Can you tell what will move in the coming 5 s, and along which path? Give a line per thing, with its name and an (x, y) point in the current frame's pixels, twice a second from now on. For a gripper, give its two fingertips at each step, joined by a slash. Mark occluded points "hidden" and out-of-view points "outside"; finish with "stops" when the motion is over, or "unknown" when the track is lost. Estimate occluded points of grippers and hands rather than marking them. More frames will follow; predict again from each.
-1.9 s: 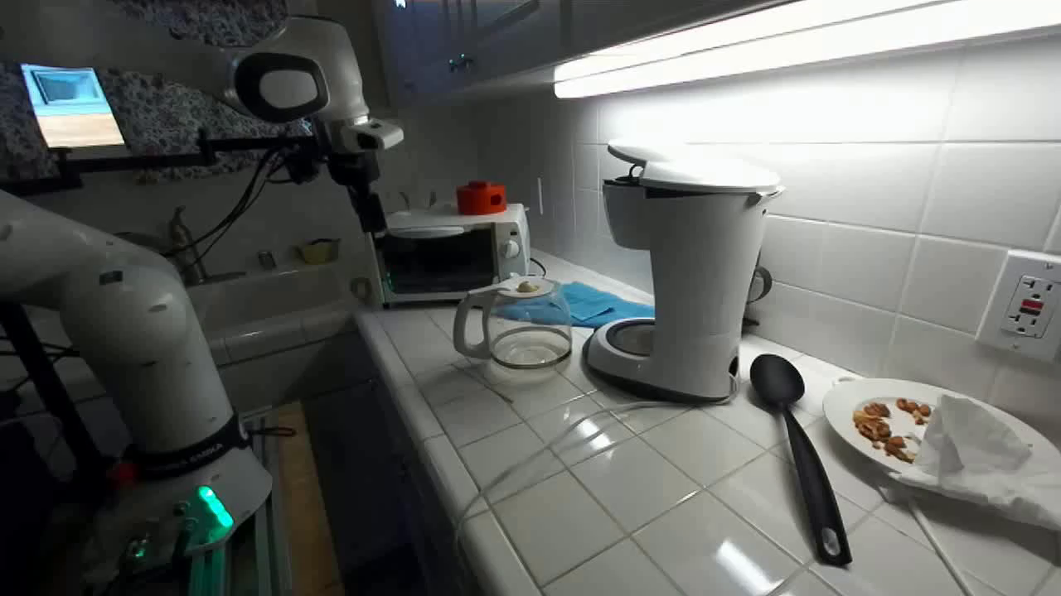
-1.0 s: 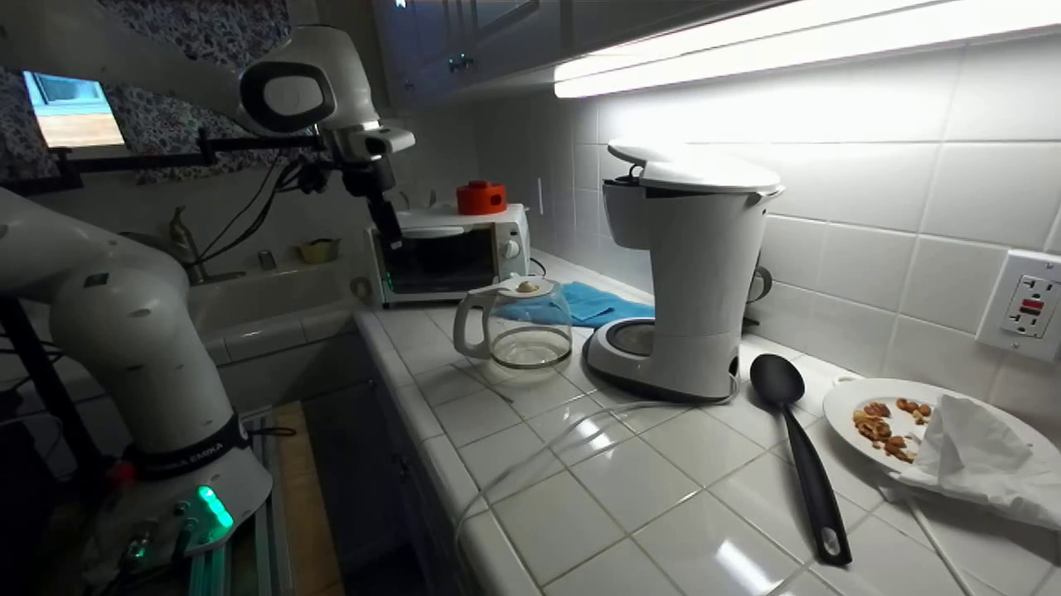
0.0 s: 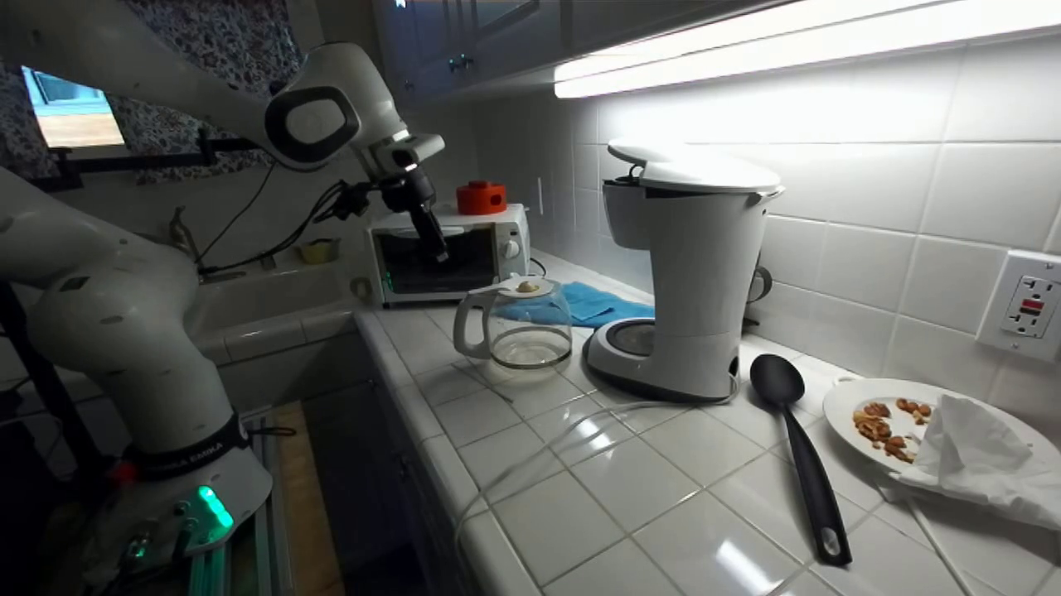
glass coffee carafe: (521, 323) (521, 323) (521, 323) (521, 323) (521, 323) (522, 319) (521, 318) (505, 302) (474, 290) (474, 284) (489, 284)
gripper: (451, 271)/(447, 257) (461, 279)/(459, 265) (470, 289)/(466, 274) (470, 302)/(465, 287) (470, 311)/(466, 300) (471, 313)/(468, 307) (470, 310)/(467, 305) (464, 289)/(462, 285) (457, 254)/(454, 250) (455, 246)/(452, 243) (472, 249)/(468, 245)

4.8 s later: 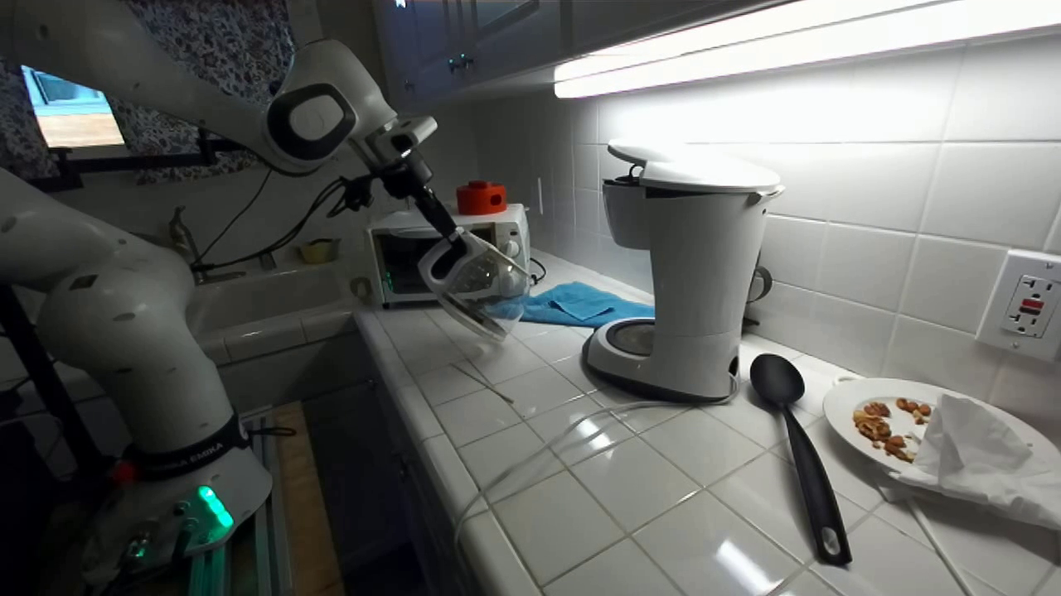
glass coffee carafe: (476, 285) (510, 282) (540, 266) (568, 250) (560, 255) (557, 267) (567, 265) (569, 269) (566, 272) stops
gripper: (462, 249)/(458, 245) (494, 248)/(488, 244) (528, 228)/(521, 227) (550, 220)/(541, 219) (545, 226)/(536, 225) (544, 236)/(535, 235) (554, 234)/(545, 233) (550, 241)/(540, 240) (542, 260)/(524, 257) (542, 268)/(515, 263) (534, 269)/(512, 265)

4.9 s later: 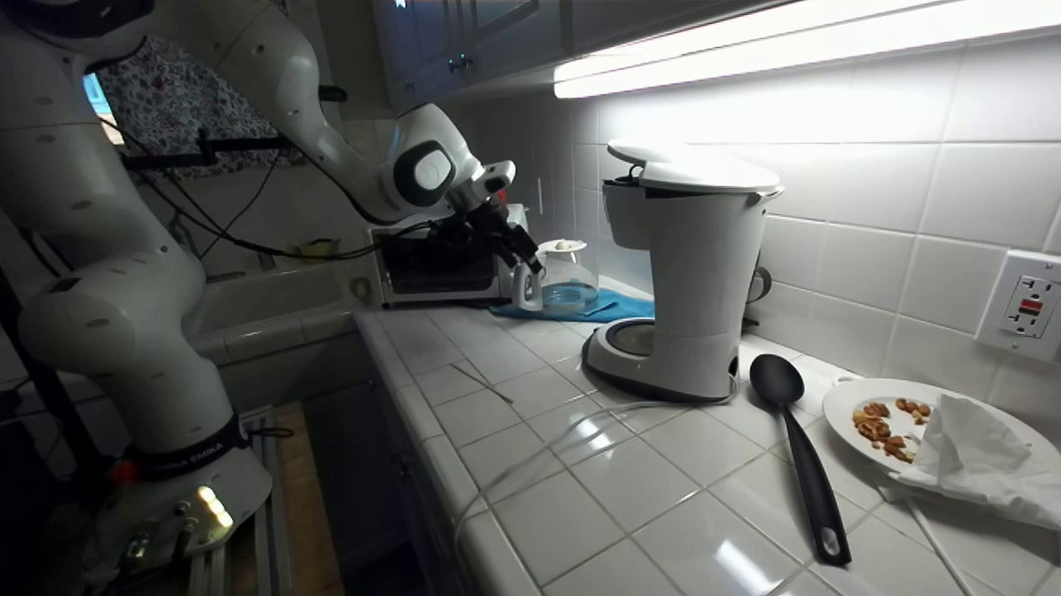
gripper: (537, 270)/(515, 265) (515, 276)/(498, 272) (515, 250)/(501, 247) (518, 222)/(500, 222) (524, 217)/(502, 220) (537, 208)/(515, 216) (545, 210)/(525, 219) (546, 249)/(532, 249) (552, 278)/(549, 274) (566, 283)/(566, 281) (575, 294)/(575, 293)

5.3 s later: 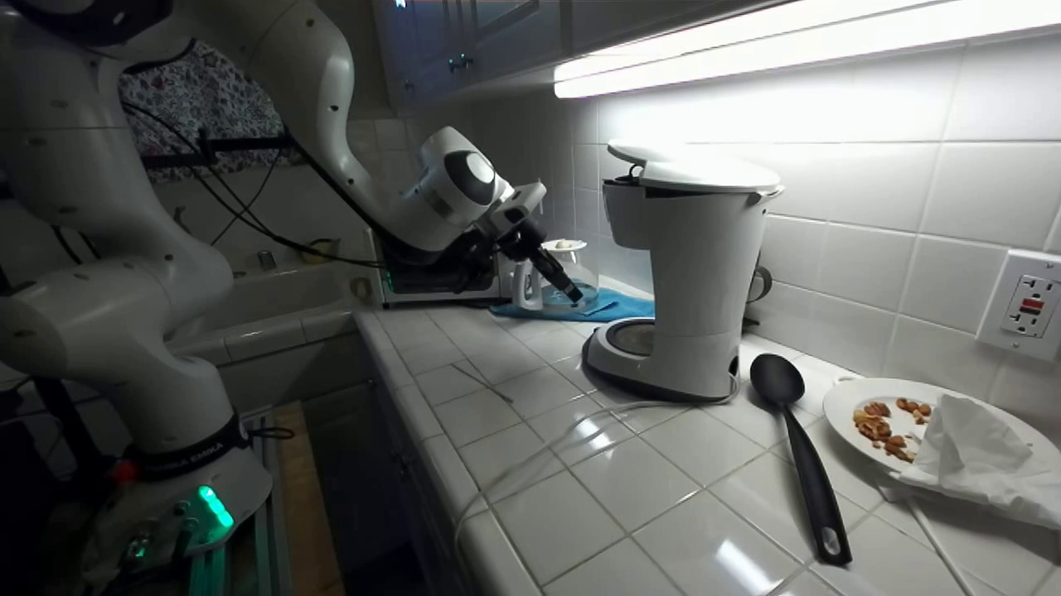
gripper: (577, 298)/(577, 298) (583, 311)/(582, 310) (589, 315)/(589, 315) (591, 323)/(590, 323) stops

